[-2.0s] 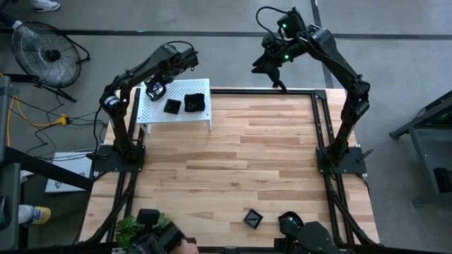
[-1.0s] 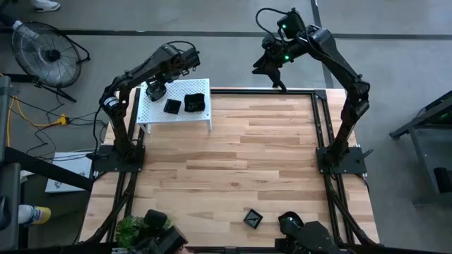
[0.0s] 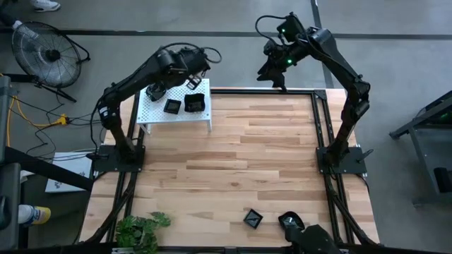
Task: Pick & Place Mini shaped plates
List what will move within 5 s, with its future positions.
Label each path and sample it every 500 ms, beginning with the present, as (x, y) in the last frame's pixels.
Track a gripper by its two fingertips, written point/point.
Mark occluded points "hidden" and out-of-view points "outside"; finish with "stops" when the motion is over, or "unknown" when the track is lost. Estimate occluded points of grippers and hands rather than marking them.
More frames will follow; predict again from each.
robot's left gripper: (175, 62)/(179, 65) (188, 83)/(190, 88) (200, 122)/(200, 127) (197, 146)/(197, 151) (189, 161)/(188, 166) (190, 159)/(190, 165) (194, 161)/(194, 167) (194, 170)/(193, 176) stops
robot's right gripper: (257, 79)/(258, 74) (267, 84)/(267, 78) (274, 110)/(275, 104) (287, 134)/(289, 130) (277, 162)/(278, 158) (283, 188)/(284, 183) (293, 209)/(294, 203) (297, 223)/(297, 217) stops

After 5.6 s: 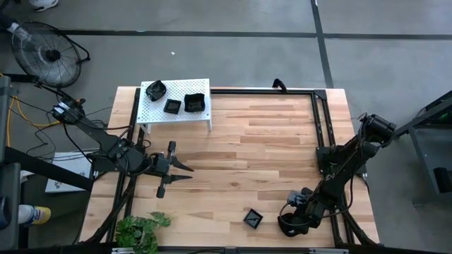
black leaf-shaped mini dish: (290, 225) (290, 226) (286, 221) (272, 193) (260, 154) (253, 120) (246, 118) (238, 117) (236, 118) stops
robot's left gripper: (193, 172)/(192, 178) (194, 169)/(193, 175) (194, 164)/(194, 170) (194, 163)/(194, 169) (193, 144)/(194, 149) (211, 128)/(214, 132) (224, 124)/(226, 127) (226, 121)/(229, 125) stops
robot's right gripper: (293, 220)/(294, 216) (293, 220)/(293, 220) (290, 215)/(290, 215) (276, 186)/(276, 186) (264, 145)/(264, 145) (262, 114)/(262, 114) (254, 115)/(254, 115) (246, 111)/(246, 111) (246, 111)/(246, 111) (244, 115)/(244, 115) (242, 117)/(242, 117)

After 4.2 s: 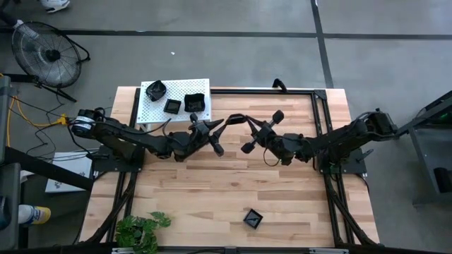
black leaf-shaped mini dish: (237, 119) (234, 120) (233, 121) (230, 122) (228, 119) (218, 103) (199, 84) (180, 74) (168, 75) (164, 78) (164, 72)
robot's left gripper: (225, 120)/(228, 124) (225, 120)/(228, 124) (226, 122)/(226, 122) (226, 122)/(226, 122) (223, 118)/(223, 118) (212, 104)/(212, 104) (193, 81)/(193, 81) (176, 74)/(176, 74) (157, 70)/(157, 70) (155, 76)/(155, 76) (154, 73)/(154, 73)
robot's right gripper: (245, 115)/(245, 115) (243, 116)/(243, 116) (242, 117)/(242, 117) (237, 125)/(238, 122) (244, 121)/(253, 110) (267, 112)/(278, 101) (269, 116)/(280, 105) (272, 109)/(283, 100) (276, 106)/(288, 98) (275, 108)/(288, 100) (275, 110)/(287, 101)

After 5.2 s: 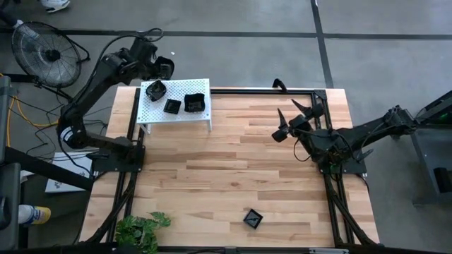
black leaf-shaped mini dish: (164, 68) (166, 69) (155, 70) (165, 67) (174, 64) (183, 61) (193, 72) (195, 75) (196, 79) stops
robot's left gripper: (155, 70)/(155, 70) (164, 76)/(164, 76) (159, 76)/(159, 76) (151, 71)/(151, 71) (164, 60)/(164, 60) (178, 63)/(178, 63) (188, 71)/(188, 71) (190, 74)/(190, 74) (191, 77)/(191, 77) stops
robot's right gripper: (278, 108)/(290, 100) (295, 99)/(308, 90) (299, 97)/(312, 89) (309, 89)/(325, 83) (311, 87)/(326, 82) (271, 87)/(284, 78) (220, 76)/(229, 64) (204, 74)/(211, 65) (203, 81)/(207, 74) stops

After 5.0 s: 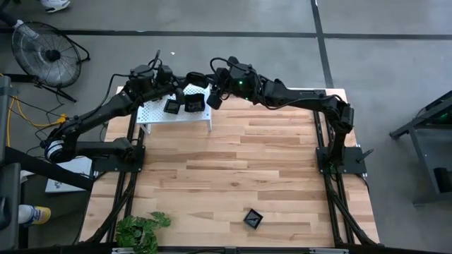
black leaf-shaped mini dish: (197, 80) (197, 85) (197, 86) (203, 80) (210, 77) (215, 88) (217, 103) (216, 107) (215, 111) stops
robot's left gripper: (193, 78)/(193, 78) (194, 79)/(194, 79) (195, 77)/(197, 83) (192, 72)/(195, 81) (186, 71)/(189, 79) (198, 95)/(197, 99) (208, 111)/(205, 111) (208, 113)/(204, 114) stops
robot's right gripper: (205, 78)/(205, 77) (206, 77)/(206, 77) (205, 79)/(205, 79) (209, 74)/(209, 74) (216, 69)/(216, 69) (224, 84)/(224, 84) (224, 101)/(224, 101) (223, 105)/(223, 105) (221, 106)/(221, 106) (221, 106)/(221, 106) (215, 105)/(218, 103)

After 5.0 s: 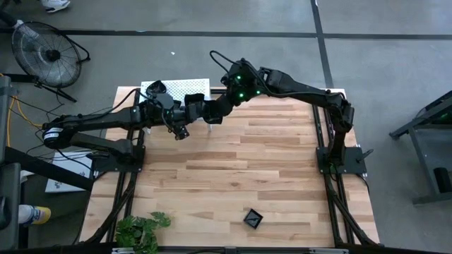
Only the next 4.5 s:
black leaf-shaped mini dish: (213, 112) (201, 90) (184, 91) (167, 91) (157, 90) stops
robot's left gripper: (206, 114)/(206, 114) (198, 97)/(197, 97) (167, 75)/(167, 75) (159, 87)/(159, 87) (161, 91)/(161, 91) (160, 91)/(160, 91) (160, 91)/(161, 92) stops
robot's right gripper: (215, 105)/(218, 103) (219, 89)/(226, 85) (235, 68)/(242, 63) (238, 70)/(244, 64) (238, 72)/(244, 65) (240, 75)/(246, 68) stops

